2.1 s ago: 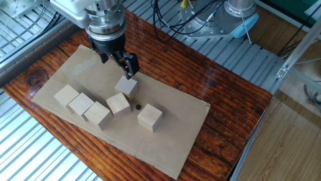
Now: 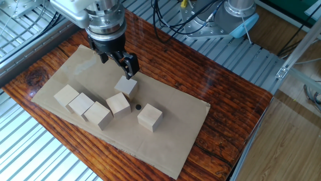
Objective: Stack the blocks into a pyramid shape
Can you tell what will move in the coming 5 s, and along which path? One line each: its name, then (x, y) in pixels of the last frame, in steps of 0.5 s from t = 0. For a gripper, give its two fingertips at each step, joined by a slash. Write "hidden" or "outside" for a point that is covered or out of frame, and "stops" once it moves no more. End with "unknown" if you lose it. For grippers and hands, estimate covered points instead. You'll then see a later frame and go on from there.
gripper: (128, 75)/(106, 60) (128, 75)/(106, 60) (128, 75)/(106, 60) (115, 72)/(115, 72) (112, 74)/(112, 73) (124, 71)/(124, 70) (136, 72)/(118, 61) (134, 71)/(115, 62) (143, 63)/(119, 55) (140, 71)/(116, 62) (137, 82)/(114, 73)

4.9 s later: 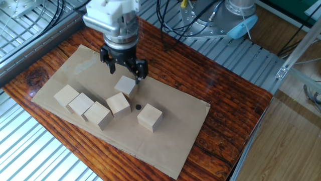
pale wooden cube: (126, 87) (126, 87) (126, 87) (126, 87) (128, 88) (128, 88) (128, 88) (126, 87) (123, 83) (112, 80) (102, 83)
gripper: (137, 80)/(115, 71) (136, 86)/(114, 76) (133, 86)/(111, 76) (132, 90)/(111, 82) (135, 88)/(113, 80) (138, 84)/(116, 77) (142, 85)/(120, 79) (137, 89)/(121, 84) (131, 90)/(126, 88) (115, 79)/(115, 79) (104, 84)/(104, 83)

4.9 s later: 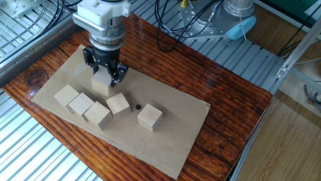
pale wooden cube: (102, 82) (103, 87) (88, 85) (77, 88) (74, 89) (74, 93) (75, 97) (71, 97) (71, 93) (70, 90) (67, 92)
gripper: (106, 81)/(106, 81) (106, 86)/(105, 86) (93, 84)/(92, 84) (77, 88)/(77, 88) (78, 86)/(78, 86) (76, 89)/(76, 89) (77, 96)/(77, 96) (72, 97)/(72, 97) (75, 90)/(74, 90) (72, 88)/(72, 88) (69, 91)/(69, 91)

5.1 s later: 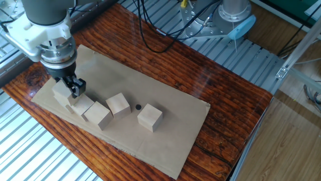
gripper: (69, 92)/(69, 91) (71, 96)/(69, 94) (74, 99)/(67, 94) (77, 100)/(65, 91) (81, 102)/(62, 89) (84, 100)/(64, 87) (83, 96)/(63, 82) (94, 99)/(77, 85) (102, 106)/(86, 89) (108, 112)/(94, 94) (115, 115)/(102, 97)

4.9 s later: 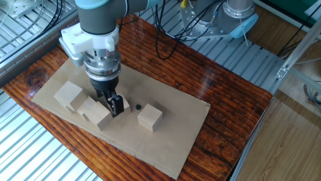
light wooden cube: (119, 106) (119, 106) (119, 106) (119, 106) (119, 106) (119, 107) (113, 101) (111, 100) (111, 100) (96, 101) (82, 102)
gripper: (114, 115)/(101, 97) (119, 114)/(105, 98) (121, 115)/(108, 101) (119, 114)/(113, 108) (118, 111)/(115, 107) (114, 108)/(111, 104) (106, 100)/(103, 98) (97, 97)/(93, 94) (91, 98)/(87, 94) (86, 101)/(81, 97) (83, 104)/(78, 100)

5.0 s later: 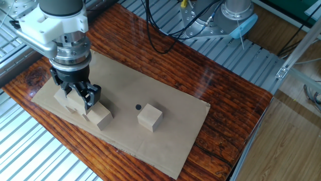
light wooden cube: (82, 102) (82, 102) (83, 104) (85, 107) stops
gripper: (82, 104)/(77, 101) (82, 104)/(77, 101) (90, 106)/(71, 96) (90, 106)/(70, 96) (90, 106)/(70, 96) (100, 109)/(81, 98) (122, 120)/(101, 105) (142, 129)/(123, 114) (151, 125)/(132, 110) (159, 121)/(142, 107) (158, 124)/(145, 113)

